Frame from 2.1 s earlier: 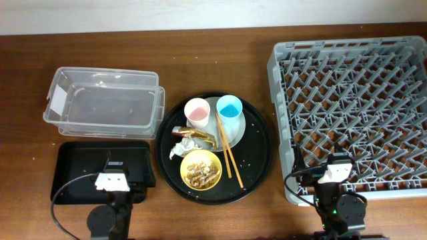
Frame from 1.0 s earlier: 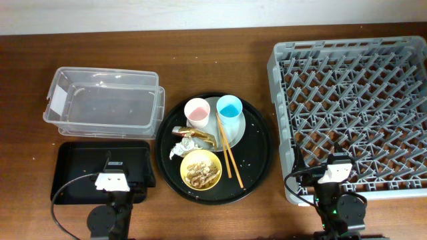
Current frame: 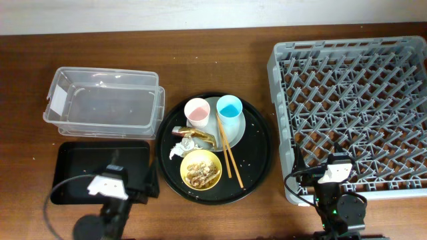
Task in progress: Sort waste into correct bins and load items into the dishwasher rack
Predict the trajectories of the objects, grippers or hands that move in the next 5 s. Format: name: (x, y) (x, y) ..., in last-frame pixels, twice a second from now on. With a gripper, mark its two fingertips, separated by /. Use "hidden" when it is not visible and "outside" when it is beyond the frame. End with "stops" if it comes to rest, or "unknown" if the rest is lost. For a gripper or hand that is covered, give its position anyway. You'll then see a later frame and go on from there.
crumpled white napkin: (184, 148) (184, 148) (184, 148) (184, 148) hidden hidden hidden hidden hidden hidden (109, 109)
robot's left gripper: (118, 151)/(155, 157) (118, 125)/(155, 130) (149, 138)/(174, 133) (170, 147)/(193, 141) (178, 146)/(195, 142) (186, 148)/(186, 148) (169, 111)/(169, 111) (120, 103)/(120, 103) (96, 112)/(126, 95) (147, 124)/(149, 123) (173, 141)/(188, 130)

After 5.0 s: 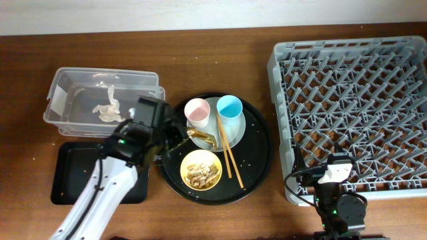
gold foil wrapper: (195, 135) (195, 135) (195, 135) (195, 135) (194, 135) hidden hidden hidden hidden (128, 109) (128, 109)
robot's left gripper: (171, 141)/(186, 129) (190, 141)/(204, 131) (193, 139)/(207, 130) (198, 137)/(205, 134) (200, 137)/(200, 136) (200, 130)/(200, 130) (178, 114)/(178, 114) (121, 107)/(121, 107) (125, 103)/(140, 89) (167, 127)/(174, 125) (209, 159)/(217, 159)

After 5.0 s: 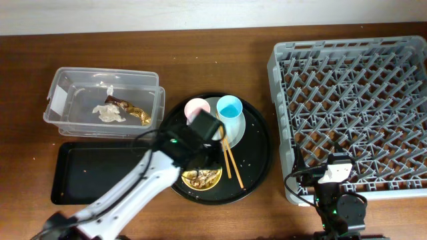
yellow bowl: (201, 169) (201, 169) (201, 169) (200, 169) (191, 166) (179, 162) stops
food scraps: (202, 174) (202, 174) (202, 174) (201, 174) (192, 171) (180, 167) stops
robot's left gripper: (209, 159)/(217, 159) (207, 172)/(213, 173) (177, 162)/(187, 162) (174, 165)/(184, 165) (163, 163)/(172, 162) (150, 162)/(160, 160) (174, 160)/(181, 160) (193, 169)/(201, 171) (199, 168)/(207, 169) (190, 167)/(198, 167) (192, 167)/(200, 167)

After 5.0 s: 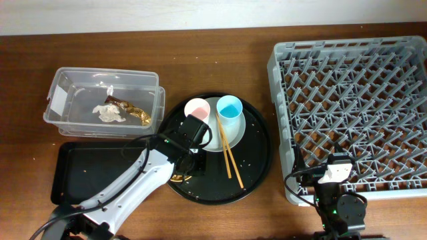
robot's left gripper: (192, 167)/(200, 167) (194, 167)/(199, 167) (192, 167)/(200, 167) (194, 162)/(201, 162) (195, 159)/(200, 159) (197, 159)/(198, 159) (195, 156)/(198, 157) stops

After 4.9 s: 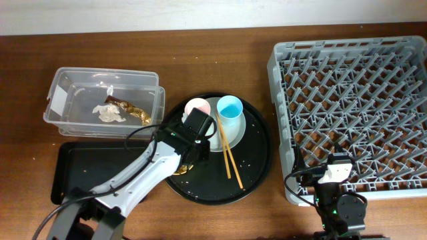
yellow bowl: (177, 155) (177, 152) (177, 153) (180, 157) (182, 159) (182, 159) (182, 157) (177, 150) (149, 152) (129, 155) (112, 156)
food scraps: (178, 160) hidden hidden (181, 163) (183, 164) (183, 164) (183, 162) (177, 155) (149, 156) (127, 159) (106, 159)
robot's left gripper: (197, 154)/(197, 154) (195, 150)/(195, 150) (193, 150)/(193, 150) (196, 158)/(199, 158) (196, 158)/(203, 159) (202, 159)/(202, 159) (201, 158)/(201, 158) (197, 147)/(197, 147) (166, 143)/(166, 143) (141, 145)/(141, 145) (112, 147)/(112, 147)

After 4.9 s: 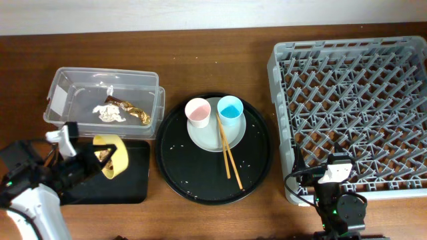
yellow bowl: (111, 156) (117, 154) (107, 155) (97, 156) (95, 153) (108, 142) (132, 138) (166, 147) (175, 152) (177, 156) (181, 160)
food scraps: (105, 159) (109, 163) (107, 170) (105, 178) stops
robot's left gripper: (116, 147)/(116, 147) (113, 146)/(113, 146) (93, 150)/(93, 150) (90, 151)/(90, 151) (87, 148)/(87, 148) (91, 144)/(91, 144) (140, 129)/(140, 129) (189, 144)/(189, 144) (195, 151)/(195, 151) (196, 155)/(196, 155) (192, 156)/(200, 155)

